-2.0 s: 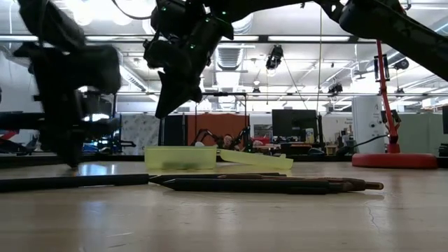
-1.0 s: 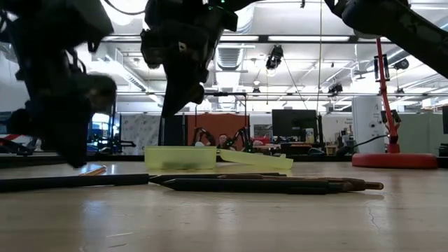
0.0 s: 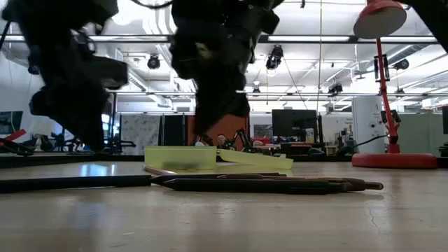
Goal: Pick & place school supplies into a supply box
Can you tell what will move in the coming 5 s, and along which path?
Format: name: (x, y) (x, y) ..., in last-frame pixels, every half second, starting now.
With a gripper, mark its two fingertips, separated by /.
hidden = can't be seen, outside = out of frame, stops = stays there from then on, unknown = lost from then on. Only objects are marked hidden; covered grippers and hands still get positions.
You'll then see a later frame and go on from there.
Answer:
orange pencil: (163, 173) (163, 173) (163, 173) (156, 173) (119, 173) (107, 173) (101, 173) (95, 174) (61, 175) (49, 175) (59, 175)
robot's left gripper: (98, 148)/(100, 147) (93, 131)/(93, 131) (91, 132)/(91, 132) (85, 149)/(85, 149) (97, 173)/(97, 173) (116, 170)/(116, 170) (136, 143)/(136, 143) (124, 169)/(124, 169) (114, 164)/(114, 164) (54, 141)/(54, 141) (47, 180)/(47, 180)
robot's right gripper: (193, 133)/(193, 133) (182, 156)/(183, 156) (183, 150)/(184, 150) (162, 170)/(162, 170) (128, 166)/(129, 166) (131, 175)/(131, 175) (118, 162)/(118, 163) (93, 149)/(93, 149) (73, 147)/(74, 148) (71, 153)/(71, 153) (73, 154)/(73, 154)

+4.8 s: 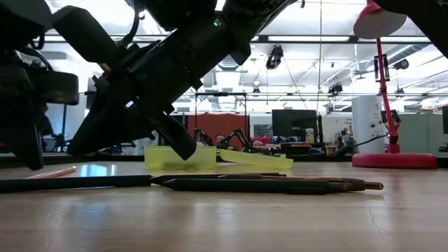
orange pencil: (48, 175) (76, 174) (85, 176) (85, 176) (85, 176) (85, 177) (76, 177) (70, 176) (69, 176) stops
robot's left gripper: (38, 167)/(38, 167) (67, 182)/(67, 182) (70, 155)/(70, 155) (97, 151)/(97, 151) (96, 166)/(96, 166) (84, 176)/(84, 176) (61, 179)/(61, 179) (45, 179)/(45, 179) stops
robot's right gripper: (71, 152)/(71, 153) (84, 165)/(84, 166) (94, 185)/(94, 185) (72, 169)/(73, 170) (63, 163)/(64, 163) (70, 180)/(71, 181) (88, 188)/(89, 188) (106, 188)/(107, 189) (132, 181)/(133, 181) (125, 162)/(125, 163) (123, 175)/(124, 175)

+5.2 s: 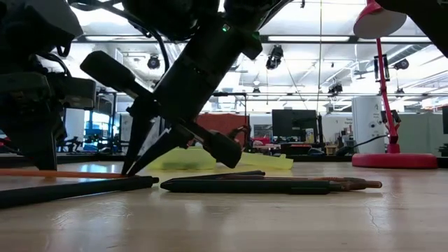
orange pencil: (61, 174) (63, 177) (64, 177) (64, 177) (64, 177) (64, 177) (65, 177) (70, 177) (71, 177) stops
robot's left gripper: (47, 176)/(47, 176) (47, 176)/(47, 176) (48, 174)/(48, 174) (57, 133)/(57, 133) (24, 142)/(8, 137) (13, 163)/outside (12, 176)/outside stops
robot's right gripper: (125, 175)/(125, 176) (123, 169)/(124, 169) (126, 170)/(127, 170) (130, 172)/(131, 172) (130, 172)/(131, 172) (130, 172)/(131, 172) (130, 172)/(131, 172) (143, 163)/(143, 164) (139, 167)/(139, 168) (135, 172)/(135, 173) (140, 164)/(140, 164)

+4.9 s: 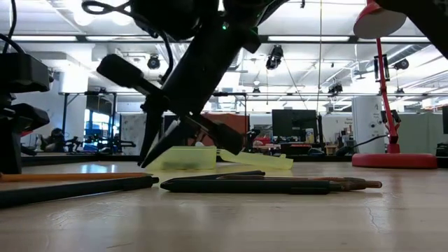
orange pencil: (74, 176) (74, 176) (71, 161) (74, 162) (78, 162) (126, 110) (169, 112) (192, 136) (194, 140) (189, 148) (190, 149)
robot's left gripper: (10, 176)/outside (10, 176)/outside (10, 176)/outside (9, 167)/outside (10, 167)/(9, 167) (80, 123)/(80, 123) (161, 106)/(161, 106) (180, 133)/(181, 131) (179, 137)/(181, 135) (178, 136)/(187, 128) (187, 120)/(198, 105)
robot's right gripper: (140, 164)/(141, 165) (143, 168)/(143, 168) (148, 176)/(148, 176) (146, 177)/(147, 177) (151, 162)/(152, 162) (255, 60)/(255, 60) (270, 84)/(270, 84) (272, 83)/(272, 83) (274, 85)/(275, 85) (273, 87)/(273, 87) (273, 95)/(274, 95)

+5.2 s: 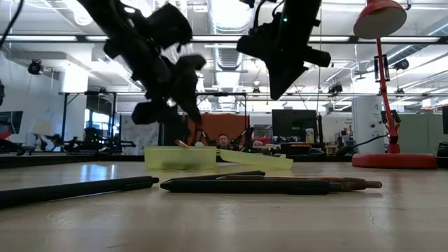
dark grey pen: (214, 178) (214, 178) (214, 178) (214, 178) (216, 178) (203, 173) (191, 167) (183, 163) stops
black pen: (73, 190) (73, 190) (73, 190) (73, 190) (73, 190) (65, 189) (58, 188) (53, 187) stops
robot's left gripper: (189, 134)/(199, 125) (191, 111)/(199, 105) (130, 99)/(136, 88) (106, 86)/(110, 69) (107, 76)/(109, 58) (104, 83)/(107, 66) (76, 110)/(81, 97) outside outside outside (128, 109)/(128, 108)
robot's right gripper: (274, 100)/(274, 100) (274, 101)/(274, 101) (281, 124)/(277, 123) (253, 162)/(235, 152) (243, 199)/(236, 193) (226, 181)/(226, 181) (185, 114)/(188, 116) (176, 123)/(190, 127) (167, 89)/(185, 93) (181, 77)/(197, 80) (248, 78)/(259, 76)

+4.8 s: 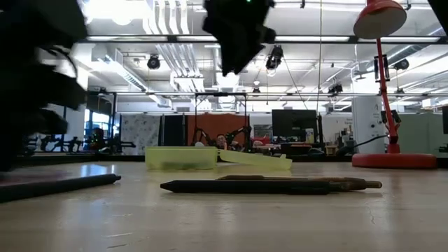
reddish pen: (21, 177) (172, 97) hidden hidden hidden hidden hidden hidden hidden hidden hidden
yellowish eraser: hidden hidden hidden hidden hidden hidden (229, 102) (201, 115) hidden hidden hidden
robot's left gripper: (7, 182)/(5, 182) (169, 98)/(169, 97) (195, 141)/(202, 135) (188, 71)/(193, 61) (158, 106)/(165, 96) (158, 93)/(163, 82) (124, 106)/(130, 94) (101, 90)/(106, 77) (90, 85)/(94, 70) (87, 87)/(88, 72) outside
robot's right gripper: (225, 76)/(235, 74) (260, 84)/(272, 83) (284, 109)/(287, 111) outside/(413, 139) outside outside (264, 116)/(264, 116) (180, 119)/(184, 123) (195, 102)/(205, 107) (318, 52)/(309, 60) (447, 92)/(416, 94)

